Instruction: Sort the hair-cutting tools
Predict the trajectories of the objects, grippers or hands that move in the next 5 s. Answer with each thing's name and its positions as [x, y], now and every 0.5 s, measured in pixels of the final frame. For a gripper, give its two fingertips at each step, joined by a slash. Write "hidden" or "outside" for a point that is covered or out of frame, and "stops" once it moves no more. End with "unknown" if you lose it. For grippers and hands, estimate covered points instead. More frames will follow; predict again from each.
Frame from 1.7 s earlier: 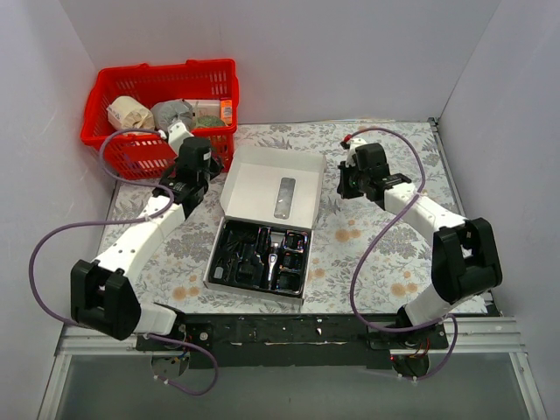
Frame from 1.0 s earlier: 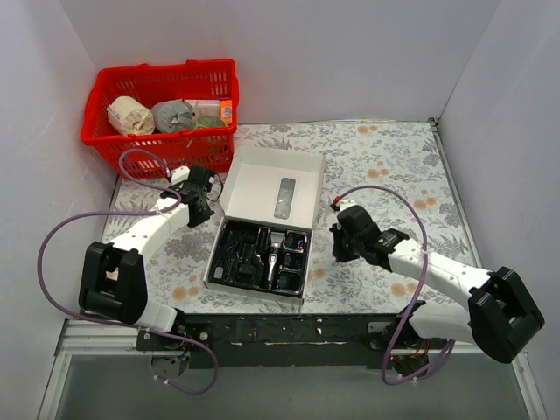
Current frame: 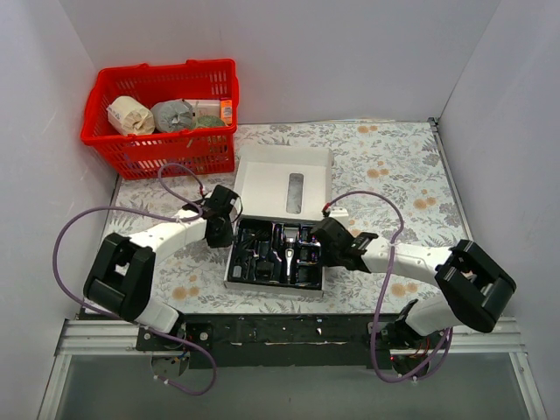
white hair clipper kit box: [280, 220] [302, 215] [318, 213] [318, 213] [318, 213] [318, 213] [318, 213] [318, 213] [318, 213] [317, 210] [315, 207]
red plastic shopping basket: [163, 118] [163, 118] [163, 118] [164, 118] [169, 118] [174, 120] stops
robot's left gripper: [228, 246]/[229, 245] [259, 229]/[261, 229] [265, 237]/[266, 236] [246, 200]/[247, 200] [250, 177]/[251, 176] [257, 176]/[258, 176] [230, 206]/[231, 205] [257, 200]/[258, 200] [258, 190]/[259, 190] [266, 186]/[267, 185] [263, 190]/[264, 190]
robot's right gripper: [327, 257]/[327, 257] [357, 251]/[357, 251] [369, 255]/[369, 255] [378, 199]/[378, 199] [391, 185]/[391, 185] [379, 188]/[379, 188] [379, 189]/[379, 189] [379, 189]/[379, 189] [375, 194]/[375, 194] [360, 191]/[360, 191] [349, 183]/[349, 183]

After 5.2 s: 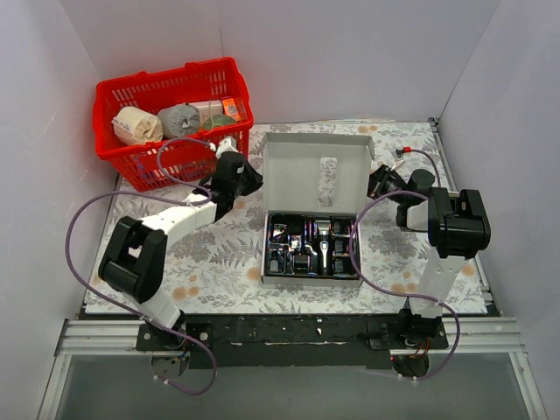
white hair clipper kit box: [315, 208] [315, 219] [315, 229] stops
robot's left gripper: [261, 178]/[262, 177] [255, 178]/[256, 178] [251, 190]/[252, 189] [248, 193]/[249, 193] [250, 199]/[251, 198] [256, 205]/[257, 205] [261, 208]/[261, 208] [261, 214]/[262, 213] [262, 217]/[263, 216] stops
robot's right gripper: [347, 182]/[347, 182] [350, 182]/[350, 182] [364, 196]/[364, 196] [370, 202]/[370, 202] [372, 206]/[372, 206] [369, 209]/[369, 209] [362, 216]/[362, 216] stops

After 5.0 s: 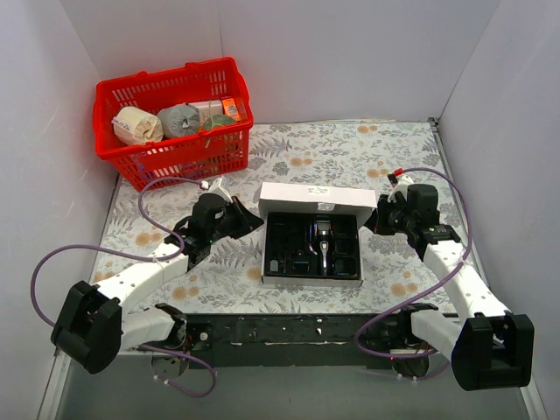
white hair clipper kit box: [314, 234] [315, 232] [315, 232] [315, 232] [315, 232] [315, 232] [315, 232] [315, 232] [314, 241] [314, 245] [314, 246]
robot's left gripper: [262, 221]/[263, 221] [258, 224]/[259, 224] [250, 216]/[251, 215] [255, 207]/[256, 206] [260, 205]/[261, 205] [262, 206]/[263, 205] [262, 209]/[262, 208] [263, 210]/[264, 209] [262, 217]/[263, 216] [258, 229]/[259, 228] [239, 230]/[240, 229]
robot's right gripper: [363, 221]/[363, 221] [363, 226]/[363, 226] [364, 226]/[364, 226] [365, 226]/[365, 226] [366, 225]/[366, 225] [368, 221]/[368, 221] [365, 217]/[365, 217] [363, 216]/[363, 216] [363, 216]/[363, 216] [364, 227]/[364, 227] [386, 224]/[386, 224]

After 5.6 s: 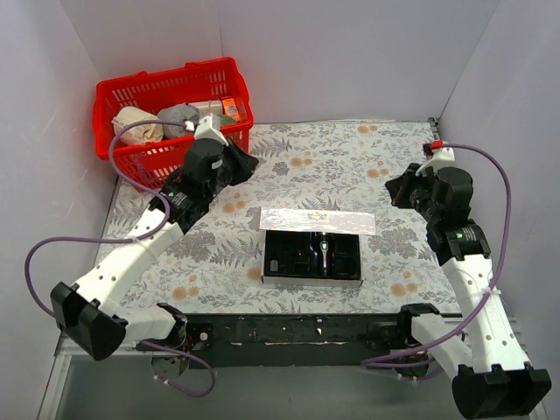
white hair clipper kit box: [314, 247] [314, 247] [312, 248] [312, 251] [312, 253] [311, 252] [307, 245] [304, 232] [303, 221] stops
robot's left gripper: [255, 160]/[256, 160] [284, 180]/[285, 179] [274, 219]/[275, 219] [261, 251]/[262, 250] [249, 242]/[250, 242] [255, 248]/[256, 248] [261, 233]/[262, 232] [256, 214]/[257, 214] [255, 212]/[256, 211] [248, 207]/[249, 206] [246, 223]/[247, 223]
robot's right gripper: [388, 182]/[388, 182] [358, 195]/[358, 195] [360, 225]/[360, 225] [361, 248]/[361, 248] [373, 249]/[373, 249] [361, 252]/[361, 252] [354, 248]/[354, 248] [347, 228]/[347, 228] [345, 215]/[345, 215] [355, 203]/[355, 203] [361, 221]/[362, 221]

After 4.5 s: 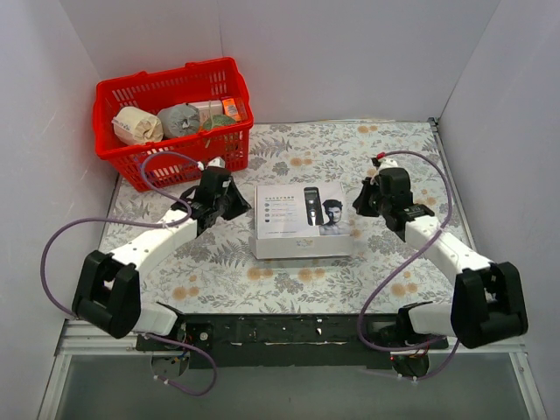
robot's left gripper: [248, 207]/[249, 206] [246, 224]/[247, 223] [244, 229]/[245, 229] [244, 233]/[245, 232] [245, 233]/[246, 232] [247, 231]/[248, 230] [247, 229]/[252, 227] [239, 229]/[254, 222] [241, 235]/[252, 230] [243, 238]/[249, 235] [248, 246]/[255, 244]
robot's right gripper: [354, 203]/[354, 203] [361, 222]/[362, 222] [362, 227]/[362, 227] [360, 228]/[360, 228] [355, 224]/[355, 224] [352, 225]/[352, 225] [356, 227]/[358, 227] [359, 228]/[365, 228] [357, 228]/[363, 228] [355, 228]/[361, 228] [354, 241]/[360, 240]

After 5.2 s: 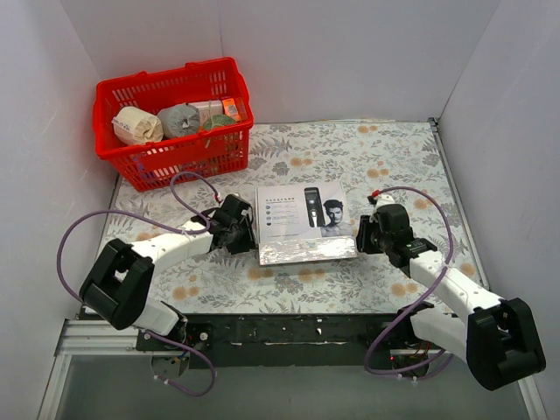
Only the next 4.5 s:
robot's left gripper: [249, 249]/[257, 247] [249, 252]/[257, 250] [250, 254]/[257, 252] [252, 258]/[259, 256] [253, 260]/[260, 258] [252, 263]/[259, 262] [248, 263]/[255, 262] stops
robot's right gripper: [355, 241]/[361, 241] [354, 244]/[360, 244] [353, 249]/[360, 249] [353, 253]/[359, 252] [353, 253]/[359, 252] [352, 254]/[358, 253] [349, 258]/[355, 257] [348, 259]/[355, 258] [347, 260]/[353, 259] [345, 262]/[351, 261]

